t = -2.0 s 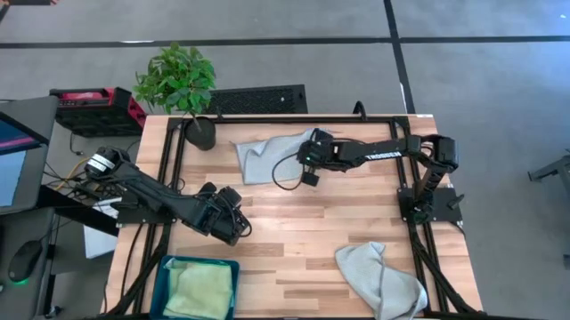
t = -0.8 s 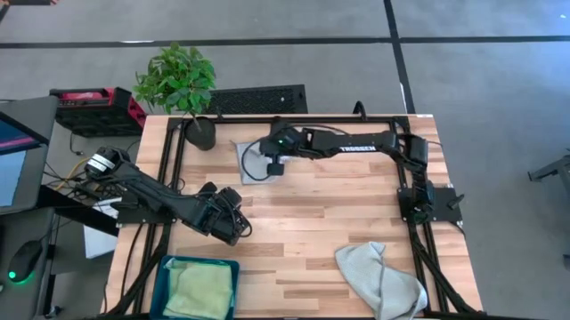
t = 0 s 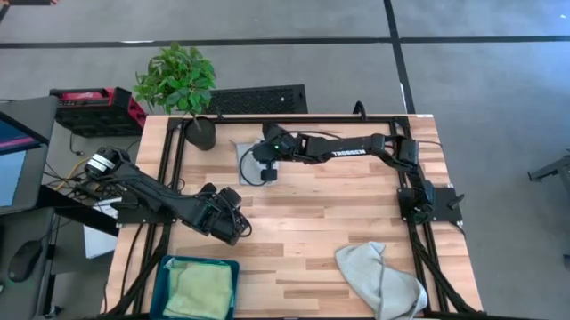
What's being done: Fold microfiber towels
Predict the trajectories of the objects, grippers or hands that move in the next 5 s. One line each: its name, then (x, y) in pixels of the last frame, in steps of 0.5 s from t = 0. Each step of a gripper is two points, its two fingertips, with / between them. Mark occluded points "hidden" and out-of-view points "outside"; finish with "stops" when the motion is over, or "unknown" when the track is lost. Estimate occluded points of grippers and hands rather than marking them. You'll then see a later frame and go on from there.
robot's left gripper: (233, 200)/(239, 206) (233, 200)/(239, 207) (233, 201)/(239, 208) (233, 202)/(239, 208) (234, 192)/(240, 198) (256, 168)/(260, 175) (258, 165)/(261, 172) (258, 165)/(261, 172) (250, 152)/(255, 158) (229, 152)/(235, 157) (233, 154)/(240, 160)
robot's right gripper: (252, 153)/(253, 150) (250, 161)/(250, 149) (253, 167)/(253, 153) (264, 169)/(264, 157) (285, 148)/(289, 137) (305, 131)/(310, 118) (313, 122)/(319, 110) (315, 129)/(321, 116) stops

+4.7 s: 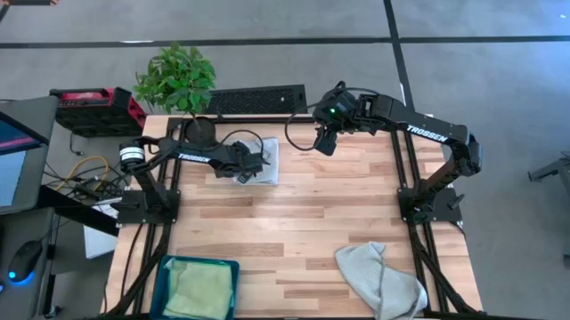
light gray microfiber towel: (256, 162) (255, 162) (254, 162) (252, 161) (251, 161) (251, 161) (251, 161) (251, 161) (246, 169) (233, 196) (215, 240)
robot's left gripper: (226, 156)/(232, 161) (249, 160)/(254, 166) (250, 162)/(253, 169) (243, 151)/(248, 157) (225, 156)/(231, 161) (245, 174)/(246, 182) (255, 177)/(255, 185) (255, 176)/(255, 183) (248, 177)/(248, 177) (231, 205)/(231, 205) (208, 246)/(208, 246)

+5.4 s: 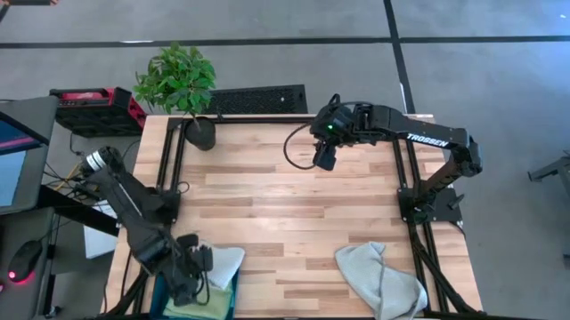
light gray microfiber towel: (209, 265) (205, 275) (204, 280) stops
robot's left gripper: (200, 277)/(200, 277) (198, 306)/(198, 306) (200, 308)/(200, 310) (196, 305)/(196, 314) (211, 291)/(211, 300) (218, 274)/(217, 284) (222, 270)/(221, 280) stops
robot's right gripper: (313, 146)/(318, 133) (310, 180)/(309, 167) (314, 200)/(309, 186) (316, 199)/(311, 186) (338, 214)/(339, 201) (365, 228)/(373, 217) (364, 250)/(370, 239) (362, 252)/(368, 242) (357, 245)/(358, 244) (360, 255)/(362, 251) (368, 252)/(376, 243)

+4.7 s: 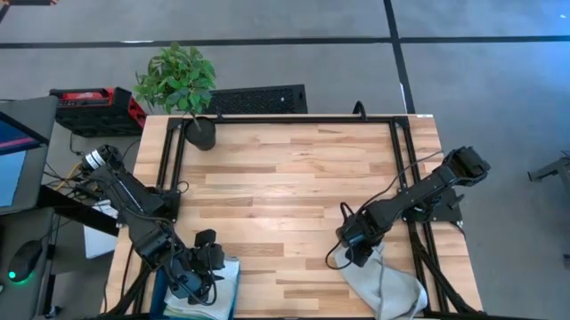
light gray microfiber towel: (380, 281) (380, 281) (380, 281) (378, 279) (358, 247) (321, 157) (306, 167) (306, 178) (308, 182) stops
robot's left gripper: (225, 268)/(224, 278) (225, 268)/(224, 278) (226, 267)/(225, 277) (226, 267)/(225, 277) (226, 262)/(225, 272) (231, 254)/(232, 263) (233, 251)/(234, 260) (241, 236)/(243, 245) (253, 207)/(255, 215) (284, 185)/(284, 193) (291, 168)/(293, 175)
robot's right gripper: (364, 254)/(369, 247) (363, 255)/(371, 245) (363, 253)/(370, 245) (364, 244)/(364, 243) (342, 214)/(342, 214) (316, 137)/(316, 137) (320, 183)/(320, 183) (330, 211)/(330, 210) (333, 214)/(336, 204) (344, 212)/(347, 200) (345, 211)/(349, 200)

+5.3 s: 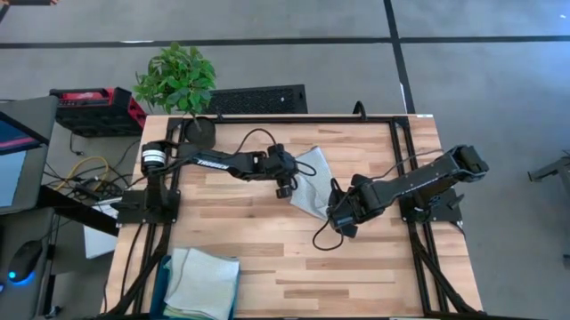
robot's left gripper: (292, 168)/(294, 175) (291, 171)/(291, 175) (288, 174)/(288, 174) (288, 172)/(288, 176) (287, 173)/(287, 173) (281, 185)/(281, 185) (274, 203)/(274, 203) stops
robot's right gripper: (344, 211)/(348, 200) (344, 211)/(348, 200) (344, 211)/(348, 200) (344, 211)/(348, 200) (343, 211)/(347, 200) (329, 212)/(330, 203) (331, 199)/(334, 192) (333, 198)/(337, 193) (335, 203)/(339, 198) (335, 211)/(338, 205) (336, 214)/(337, 209)

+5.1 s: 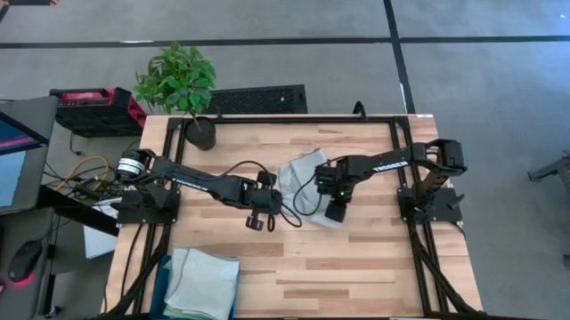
light gray microfiber towel: (310, 188) (308, 188) (305, 186) (298, 177) (289, 140) (286, 130) (290, 159) (291, 181) (291, 185) (291, 180) (292, 174)
robot's left gripper: (272, 202)/(272, 202) (270, 202)/(270, 202) (270, 195)/(270, 195) (261, 168)/(261, 168) (248, 120)/(248, 120) (242, 95)/(242, 95) (238, 160)/(238, 160) (240, 213)/(240, 213) (246, 221)/(246, 221) (245, 189)/(245, 189) (242, 169)/(242, 169)
robot's right gripper: (334, 213)/(336, 209) (328, 208)/(328, 206) (326, 206)/(326, 206) (324, 162)/(324, 161) (336, 120)/(336, 120) (345, 96)/(345, 96) (343, 153)/(343, 153) (342, 205)/(342, 205) (342, 207)/(342, 207) (340, 172)/(340, 172) (338, 145)/(338, 145)

